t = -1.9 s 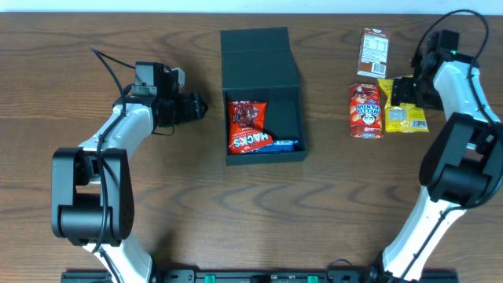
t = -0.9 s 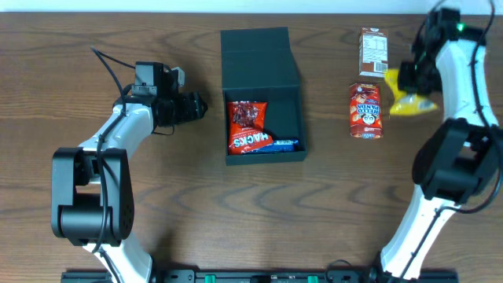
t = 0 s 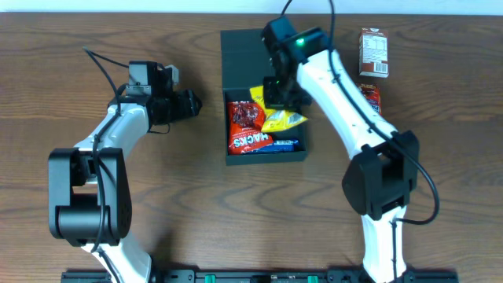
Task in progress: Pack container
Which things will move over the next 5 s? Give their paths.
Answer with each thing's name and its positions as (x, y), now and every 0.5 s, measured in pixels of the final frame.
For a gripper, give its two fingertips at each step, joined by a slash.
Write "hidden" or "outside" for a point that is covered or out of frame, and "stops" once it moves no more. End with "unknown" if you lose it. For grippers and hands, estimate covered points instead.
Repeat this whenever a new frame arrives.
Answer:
yellow snack bag: (277, 109) (276, 114) (276, 118) stops
robot's right gripper: (279, 110)/(279, 110) (279, 120)/(279, 120) (272, 122)/(286, 123) (273, 79)/(273, 79) (276, 127)/(276, 127) (277, 109)/(277, 109) (284, 135)/(284, 135) (281, 133)/(281, 133) (286, 78)/(286, 78) (372, 17)/(412, 21) (354, 43)/(387, 46)

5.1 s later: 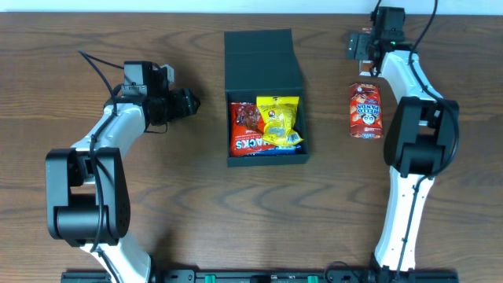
brown carton with white label: (374, 53) (376, 46) (378, 40) (324, 35) (271, 80) (260, 117) (261, 122) (262, 122) (254, 122) (249, 122) (248, 122)
robot's left gripper: (178, 109)/(199, 102) (178, 110)/(199, 102) (178, 110)/(199, 102) (178, 109)/(199, 101) (171, 108)/(192, 101) (174, 107)/(194, 101) (174, 107)/(195, 101) (189, 106)/(201, 103) (215, 113)/(215, 113) stops
robot's right gripper: (356, 43)/(389, 46) (365, 53)/(391, 56) (367, 38)/(390, 40) (315, 26)/(334, 24) (255, 86)/(272, 81) (241, 111)/(270, 106) (263, 91)/(263, 91) (281, 119)/(281, 119) (272, 128)/(272, 128) (263, 127)/(263, 127) (261, 108)/(261, 108)

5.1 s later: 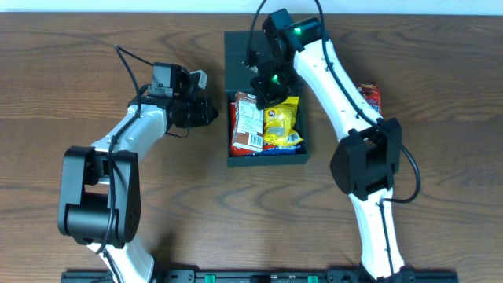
red Hello Panda box: (365, 111) (365, 111) (365, 111) (365, 111) (365, 111) (365, 111) (365, 111) (365, 111) (364, 109) (356, 103) (324, 110)
robot's left gripper: (217, 114)/(217, 113) (217, 113)/(217, 113) (217, 113)/(217, 113) (217, 113)/(217, 113) (217, 113)/(217, 113) (216, 113)/(217, 113) (216, 113)/(217, 113) (215, 113)/(215, 113) (215, 113)/(215, 113) (215, 113)/(215, 113) (205, 110)/(206, 110)
robot's right gripper: (257, 108)/(257, 108) (246, 124)/(246, 124) (241, 124)/(241, 124) (275, 100)/(275, 100) (265, 110)/(265, 110) (264, 111)/(264, 111) (354, 79)/(361, 78) (349, 114)/(383, 111) (349, 117)/(375, 115) (339, 93)/(365, 91) (273, 108)/(299, 106)

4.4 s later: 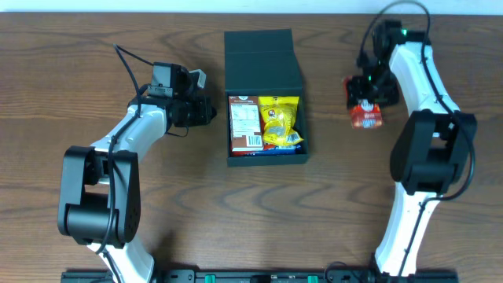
red Hello Panda box: (362, 102) (330, 109) (298, 115) (277, 119) (277, 119) (279, 119) (279, 119) (277, 118) (273, 119) stops
robot's left gripper: (215, 113)/(215, 113) (210, 111)/(211, 111) (198, 109)/(199, 108) (198, 109)/(199, 108) (198, 109)/(199, 109) (198, 109)/(199, 109) (198, 92)/(198, 91) (202, 81)/(202, 81) (196, 87)/(197, 87) (208, 77)/(208, 77) (220, 81)/(221, 80)
robot's right gripper: (347, 102)/(372, 102) (279, 105)/(305, 102) (259, 126)/(293, 124) (279, 85)/(301, 83) (259, 121)/(259, 121) (264, 123)/(264, 123) (277, 88)/(277, 88) (314, 120)/(314, 120) (305, 129)/(305, 129) (313, 80)/(313, 80) (287, 82)/(287, 82)

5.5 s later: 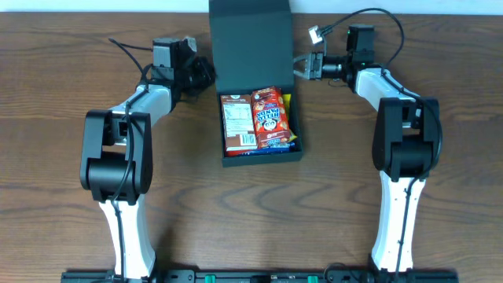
dark green box with hinged lid: (256, 83) (259, 86) (257, 93) (258, 129) (258, 133) (258, 131) (258, 131) (258, 131) (258, 131) (258, 127) (258, 127)
robot's left gripper: (221, 69)/(221, 69) (231, 37)/(232, 36) (247, 42)/(247, 42) (244, 29)/(244, 29) (228, 16)/(229, 16) (206, 23)/(207, 23) (234, 82)/(235, 82) (262, 131)/(263, 131) (263, 132)/(264, 133) (263, 132)/(264, 132) (214, 95)/(215, 95)
robot's right gripper: (283, 65)/(283, 65) (285, 44)/(285, 44) (266, 52)/(266, 52) (292, 27)/(292, 27) (314, 13)/(314, 13) (354, 37)/(354, 37) (353, 100)/(353, 100) (313, 171)/(313, 171) (286, 164)/(286, 164) (277, 163)/(277, 163) (316, 137)/(316, 137)

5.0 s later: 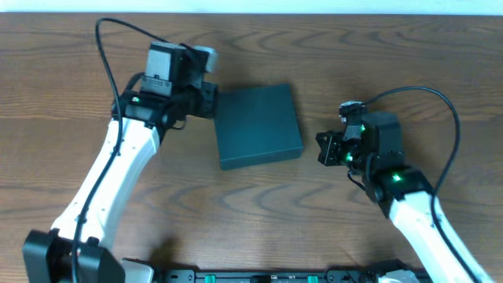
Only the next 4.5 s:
robot's left gripper: (214, 95)/(215, 95) (214, 119)/(214, 118) (210, 116)/(211, 116) (148, 78)/(189, 79) (144, 88)/(186, 88) (112, 140)/(159, 135) (90, 195)/(135, 182) (111, 189)/(150, 178) (113, 184)/(151, 173) (113, 184)/(151, 173)
robot's right gripper: (316, 137)/(316, 137) (297, 153)/(297, 153) (308, 158)/(308, 158) (339, 92)/(380, 89) stops

